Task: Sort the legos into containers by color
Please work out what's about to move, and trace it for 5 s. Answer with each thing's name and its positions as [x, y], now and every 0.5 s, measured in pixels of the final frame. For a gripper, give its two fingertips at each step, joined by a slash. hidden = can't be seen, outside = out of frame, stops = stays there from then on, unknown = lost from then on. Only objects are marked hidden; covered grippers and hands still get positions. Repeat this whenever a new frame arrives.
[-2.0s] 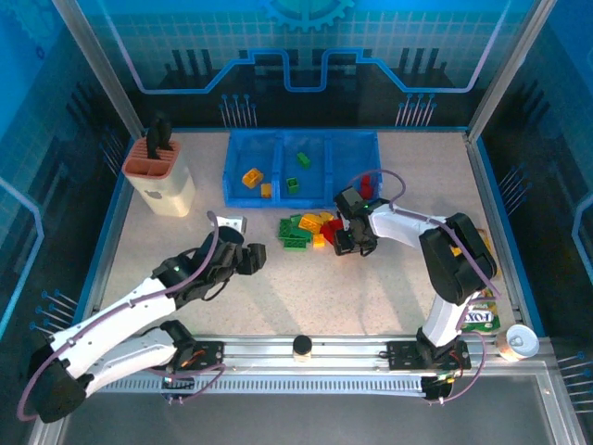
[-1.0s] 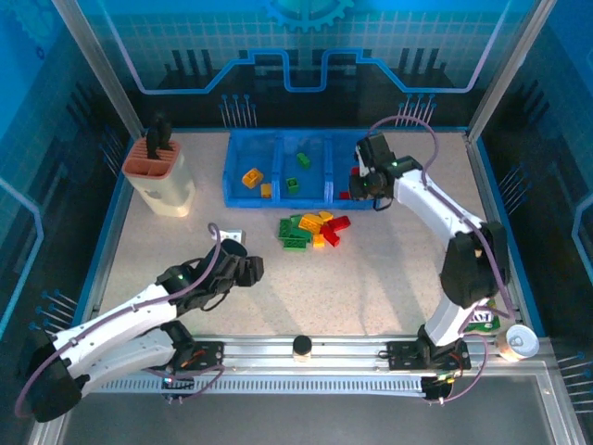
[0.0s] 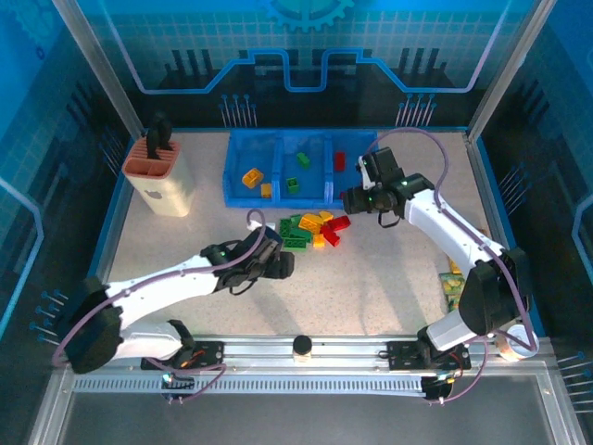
long green lego brick: [295, 244] hidden hidden hidden hidden hidden [310, 176] [306, 176] stops
robot's left gripper: [260, 259]/[287, 261] [279, 248]/[306, 253] [281, 247]/[306, 252] [287, 243]/[303, 247] [283, 207]/[301, 209] [291, 179]/[308, 180] [290, 161]/[316, 163] [267, 182]/[293, 184] [264, 223]/[283, 224] [272, 222]/[289, 222] [275, 220]/[290, 220]
robot's right gripper: [350, 203]/[372, 200] [356, 216]/[379, 214] [362, 220]/[385, 219] [363, 220]/[386, 220] [363, 228]/[385, 228] [363, 225]/[386, 226] [363, 227]/[386, 227] [359, 231]/[382, 230] [357, 236]/[380, 236] [356, 240]/[379, 239] [356, 241]/[379, 240]

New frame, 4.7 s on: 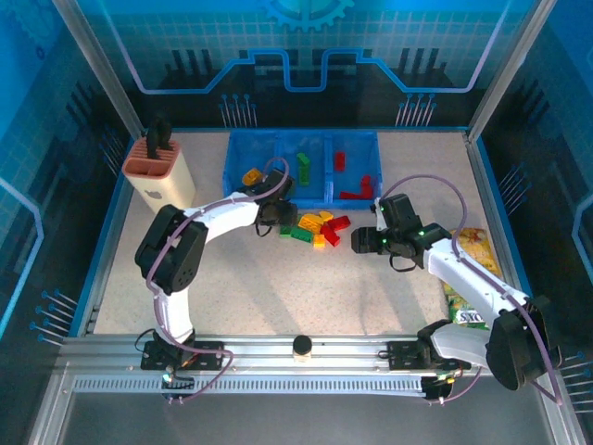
long green lego brick: [285, 228] [277, 234] [269, 239] hidden hidden hidden hidden hidden hidden [314, 191] [314, 191]
robot's left gripper: [274, 218]/[290, 218] [275, 221]/[289, 221] [255, 232]/[273, 231] [260, 237]/[281, 237] [261, 243]/[273, 243] [274, 218]/[282, 218] [296, 182]/[304, 183] [288, 169]/[310, 171] [266, 173]/[286, 174] [235, 230]/[255, 229] [222, 241]/[242, 240]
robot's right gripper: [356, 241]/[379, 240] [356, 241]/[379, 241] [357, 243]/[379, 243] [355, 243]/[378, 243] [356, 245]/[378, 245] [356, 246]/[378, 246] [357, 245]/[379, 244] [358, 247]/[381, 247] [343, 244]/[365, 239] [320, 253]/[337, 248] [314, 246]/[329, 242]

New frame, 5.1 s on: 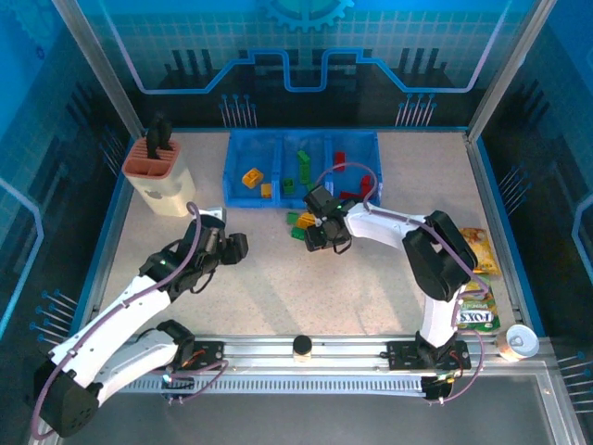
robot's left gripper: [222, 242]/[241, 240] [220, 244]/[239, 242] [218, 244]/[236, 242] [215, 249]/[232, 245] [213, 256]/[229, 252] [223, 256]/[241, 254] [257, 245]/[283, 245] [284, 226]/[311, 232] [285, 230]/[311, 238] [289, 233]/[306, 239] [295, 204]/[314, 209]
robot's right gripper: [313, 244]/[328, 240] [312, 245]/[325, 241] [313, 251]/[322, 248] [260, 193]/[269, 189] [251, 183]/[261, 180] [248, 175]/[269, 167] [311, 203]/[333, 197] [349, 220]/[374, 218] [358, 229]/[383, 229] [359, 233]/[383, 234] [360, 236]/[384, 237]

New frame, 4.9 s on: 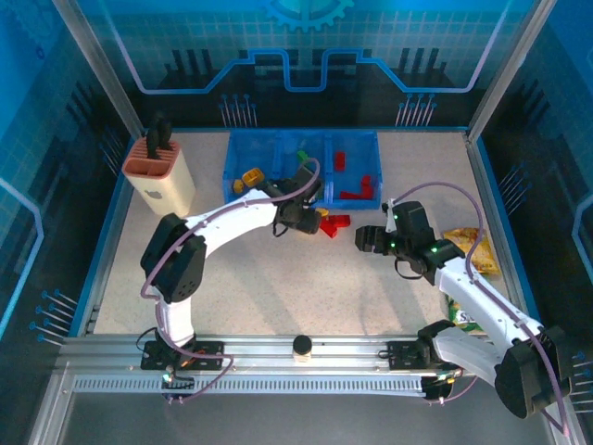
long yellow lego brick: [307, 225] [306, 225] [306, 225] [306, 225] hidden [306, 229] [305, 236] [305, 239] [303, 241] hidden [250, 170]
robot's left gripper: [292, 218]/[310, 224] [294, 175]/[313, 179] [288, 164]/[314, 169] [261, 191]/[289, 194] [231, 241]/[258, 242] [224, 253]/[250, 252] [224, 253]/[250, 251] [221, 253]/[247, 252] [220, 253]/[246, 251] [213, 248]/[238, 246] [207, 250]/[232, 247]
robot's right gripper: [360, 235]/[384, 236] [362, 237]/[385, 238] [354, 244]/[378, 244] [312, 237]/[333, 228] [295, 234]/[312, 220] [294, 236]/[309, 222] [292, 250]/[306, 235] [293, 244]/[308, 230] [298, 245]/[307, 235] [290, 241]/[297, 234] [249, 178]/[257, 172]

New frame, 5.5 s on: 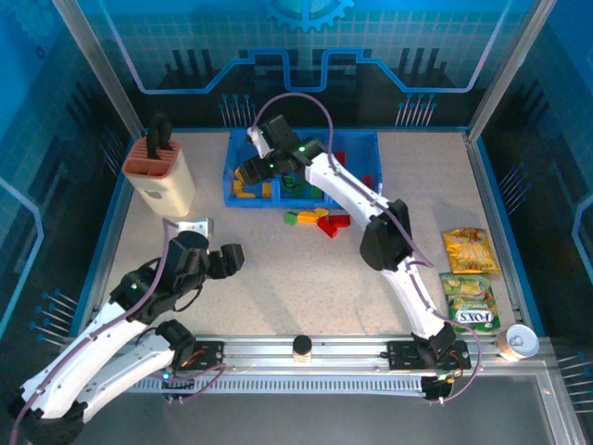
small green lego brick: [291, 219] [291, 219] hidden hidden hidden hidden hidden hidden hidden hidden [288, 179]
robot's left gripper: [214, 253]/[238, 250] [249, 238]/[273, 239] [278, 225]/[299, 229] [279, 222]/[296, 226] [284, 218]/[297, 221] [283, 215]/[292, 217] [297, 175]/[306, 177] [249, 164]/[258, 163] [262, 174]/[271, 172] [285, 167]/[294, 167] [282, 158]/[308, 158]
robot's right gripper: [246, 175]/[266, 164] [292, 175]/[316, 162] [347, 213]/[371, 208] [356, 226]/[380, 223] [357, 228]/[380, 225] [357, 229]/[379, 227] [359, 233]/[380, 231] [359, 237]/[381, 235] stops

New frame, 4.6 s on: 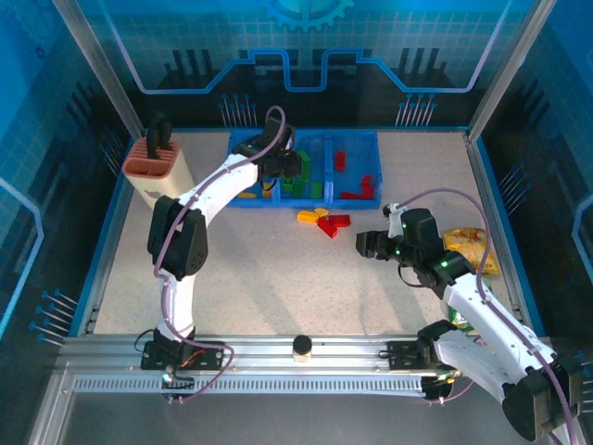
red lego brick: [327, 227] [327, 227] [327, 227] [327, 227] hidden [337, 197] hidden hidden hidden [348, 176] [348, 176]
robot's left gripper: [285, 168]/[295, 167] [281, 161]/[308, 162] [260, 203]/[284, 204] [240, 238]/[264, 238] [238, 241]/[260, 241] [233, 247]/[254, 246] [239, 261]/[260, 260] [242, 264]/[264, 264] [260, 246]/[287, 250] [290, 221]/[315, 228] [292, 213]/[316, 221]
robot's right gripper: [359, 237]/[380, 236] [355, 242]/[377, 240] [330, 239]/[348, 233] [324, 232]/[336, 225] [324, 236]/[329, 233] [328, 216]/[333, 214] [355, 182]/[360, 181] [343, 180]/[363, 178] [350, 204]/[371, 202] [354, 217]/[376, 216] [355, 225]/[376, 224]

